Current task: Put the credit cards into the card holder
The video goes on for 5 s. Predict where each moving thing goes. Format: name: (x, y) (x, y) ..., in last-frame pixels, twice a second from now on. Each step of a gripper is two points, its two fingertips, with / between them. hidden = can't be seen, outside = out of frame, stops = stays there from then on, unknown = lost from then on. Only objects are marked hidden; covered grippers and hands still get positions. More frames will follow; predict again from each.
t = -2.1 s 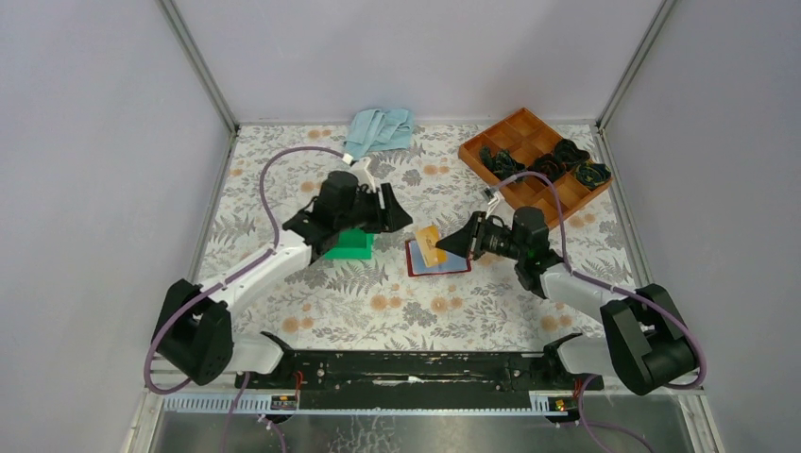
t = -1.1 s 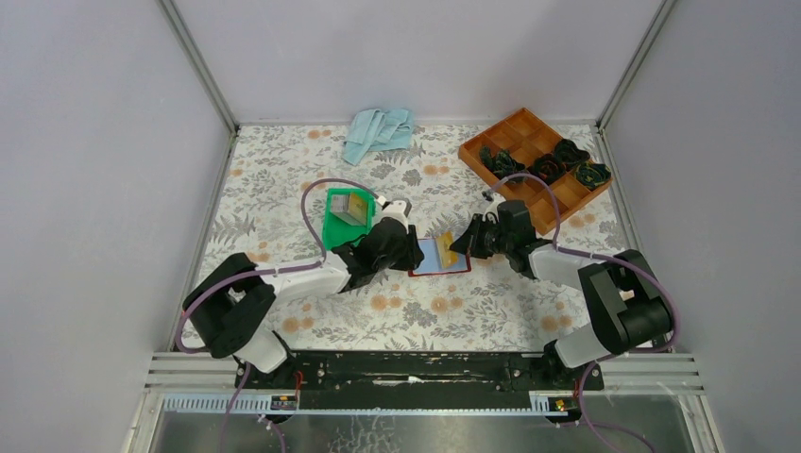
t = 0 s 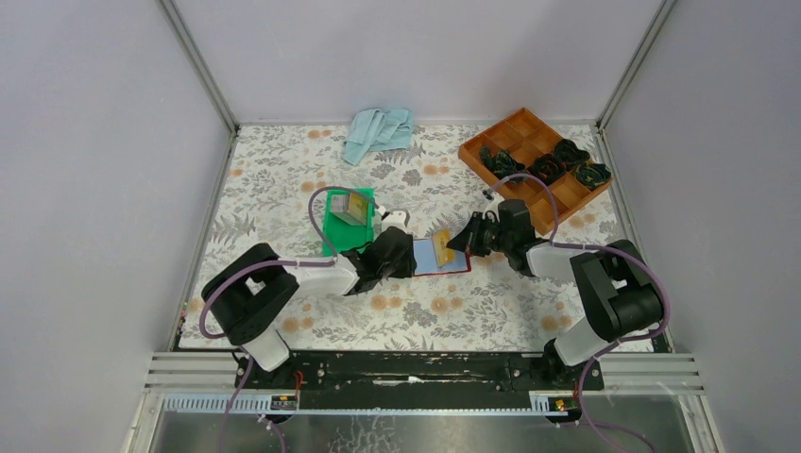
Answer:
yellow credit card: (444, 248) (443, 250) (444, 251) (445, 253) (445, 254) (444, 254) (443, 255) (441, 255) (436, 256) stops
robot's right gripper: (449, 244)/(449, 244) (448, 246)/(448, 246) (448, 249)/(448, 249) (448, 250)/(448, 250) (448, 252)/(448, 252) (444, 252)/(450, 254) (444, 252)/(452, 254) (438, 253)/(447, 254) (432, 253)/(441, 254) stops

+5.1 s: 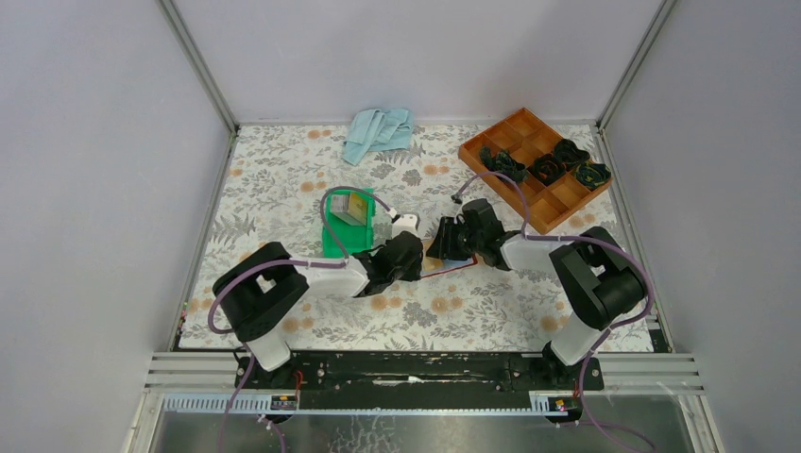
robot's left gripper: (415, 265)/(421, 266) (418, 260)/(424, 261) (404, 245)/(417, 247) (348, 191)/(371, 187) (341, 194)/(361, 192) (339, 199)/(358, 197) (341, 202)/(357, 201) (341, 201)/(352, 201) (340, 201)/(350, 201) (340, 199)/(347, 199) (343, 196)/(344, 196)

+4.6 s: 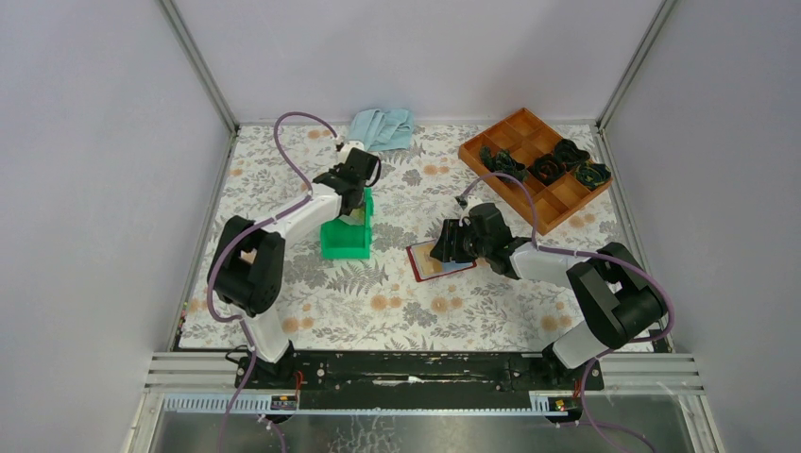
yellow credit card: (357, 209) (355, 208) (352, 205) (366, 184) (413, 213) (426, 233) (429, 236) (431, 238) (432, 236) stops
robot's left gripper: (341, 198)/(345, 198) (343, 195)/(343, 195) (343, 185)/(343, 185) (361, 176)/(361, 176) (405, 201)/(405, 201) (417, 218)/(417, 218) (420, 220)/(420, 220) (420, 219)/(424, 222) (409, 226)/(418, 226) (409, 224)/(414, 225) (417, 226)/(422, 227)
robot's right gripper: (431, 253)/(445, 252) (432, 252)/(445, 252) (436, 249)/(449, 248) (439, 229)/(455, 226) (439, 231)/(453, 223) (438, 237)/(446, 226) (436, 238)/(438, 232) (436, 238)/(436, 238) (436, 237)/(436, 237) (435, 233)/(435, 233) (435, 230)/(435, 230)

